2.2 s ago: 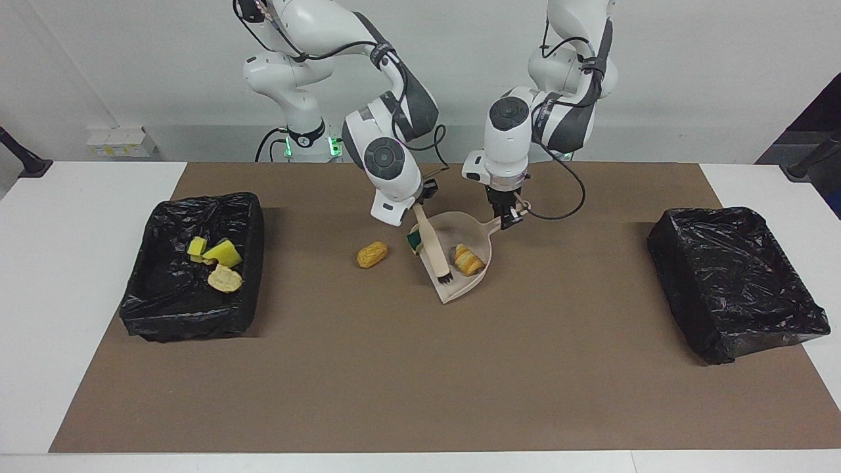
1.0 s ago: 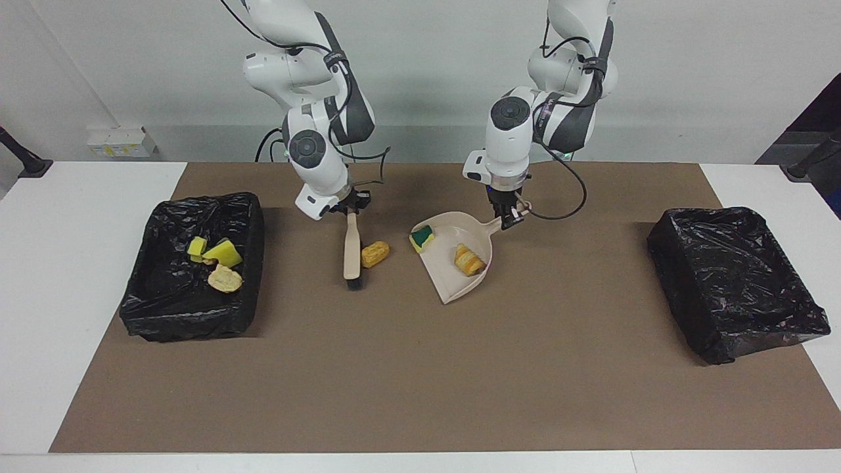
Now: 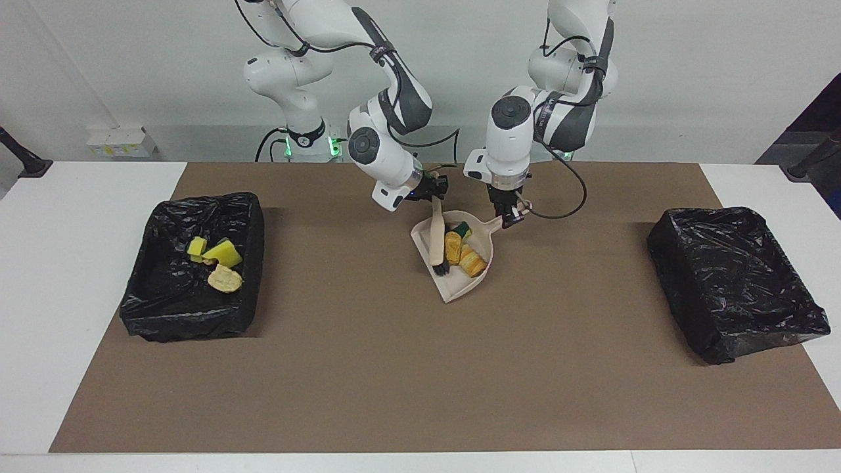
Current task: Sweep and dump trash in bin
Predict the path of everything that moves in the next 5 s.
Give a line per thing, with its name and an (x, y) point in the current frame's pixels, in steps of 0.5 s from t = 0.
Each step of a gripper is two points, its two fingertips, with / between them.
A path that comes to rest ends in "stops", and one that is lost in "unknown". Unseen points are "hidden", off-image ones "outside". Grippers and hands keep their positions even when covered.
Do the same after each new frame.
beige hand brush: (438, 233) (409, 235) (395, 234) (397, 238) (421, 228) (420, 224) (423, 202) (437, 180) (444, 188) stops
beige dustpan: (456, 252) (459, 250) (468, 256) (468, 255) (472, 255) (479, 254) (524, 255) (611, 249) (716, 244) (777, 244) (787, 247)
small golden bread roll: (452, 247) (435, 247) (421, 252) (420, 252) (440, 252) (462, 251) (510, 252) (597, 246) (699, 241) (758, 242) (760, 246)
striped croissant piece: (470, 261) (468, 261) (474, 269) (473, 268) (476, 268) (485, 268) (531, 271) (624, 266) (735, 261) (798, 258) (797, 263)
green and yellow sponge piece: (461, 231) (455, 231) (465, 240) (464, 239) (468, 239) (478, 237) (523, 237) (607, 232) (705, 224) (765, 223) (772, 227)
robot's left gripper: (500, 219)/(505, 227) (505, 224)/(509, 233) (517, 239)/(521, 248) (517, 239)/(520, 248) (519, 236)/(522, 245) (525, 237)/(528, 246) (571, 245)/(575, 254) (675, 231)/(682, 241) (783, 215)/(794, 225) outside outside
robot's right gripper: (433, 200)/(441, 198) (399, 206)/(408, 203) (385, 204)/(394, 202) (388, 206)/(397, 205) (431, 194)/(439, 192) (421, 194)/(430, 192) (409, 171)/(418, 170) (426, 149)/(435, 148) (436, 163)/(444, 162) (428, 168)/(447, 167) (407, 180)/(442, 178)

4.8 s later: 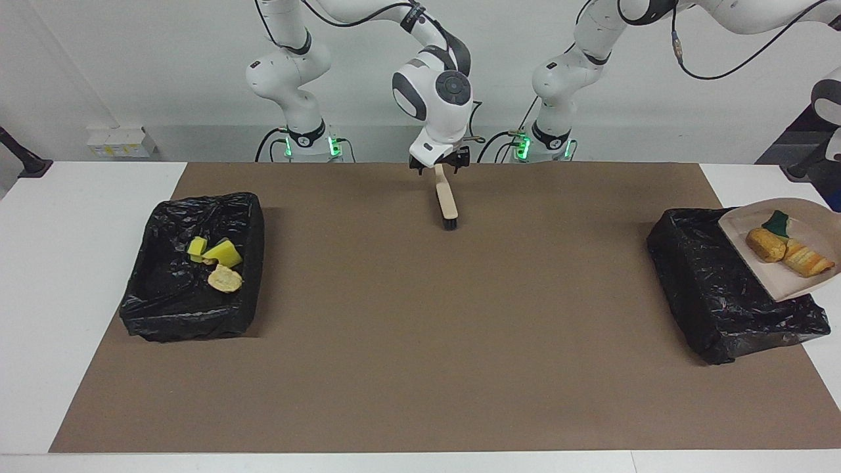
beige dustpan: (788, 246) (785, 250) (796, 252) (805, 240) (799, 236) (794, 233) (766, 241) (691, 264) (613, 282) (538, 299) (498, 314)
small golden bread roll: (766, 244) (753, 248) (701, 250) (692, 246) (691, 246) (691, 246) (691, 246) hidden hidden (691, 246) (691, 246)
striped croissant piece: (806, 260) (786, 267) (747, 285) (736, 286) (733, 287) (732, 288) (732, 288) hidden hidden (732, 288) (732, 288)
green and yellow sponge piece: (777, 225) (768, 230) (769, 238) (780, 229) (752, 242) (733, 252) (732, 254) hidden hidden (732, 254) (732, 254)
robot's left gripper: outside outside outside outside outside outside (834, 179)/outside (738, 212)/(750, 222) (630, 223)/(644, 230) (544, 237)/(557, 240) (490, 253)/(503, 254)
robot's right gripper: (421, 174)/(453, 172) (378, 192)/(415, 188) (304, 213)/(345, 212) (226, 219)/(269, 221) (164, 196)/(211, 199) (170, 180)/(214, 183) (176, 180)/(220, 183) (189, 181)/(234, 183) stops

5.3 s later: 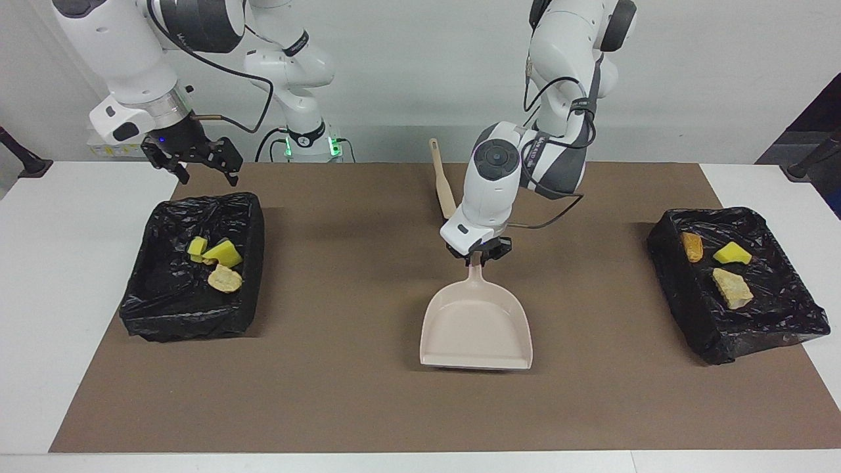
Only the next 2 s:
beige dustpan: (476, 322) (454, 321) stops
robot's left gripper: (468, 264)/(481, 264) (443, 269)/(460, 269) (461, 268)/(499, 267) (545, 218)/(586, 218) (619, 164)/(664, 165)

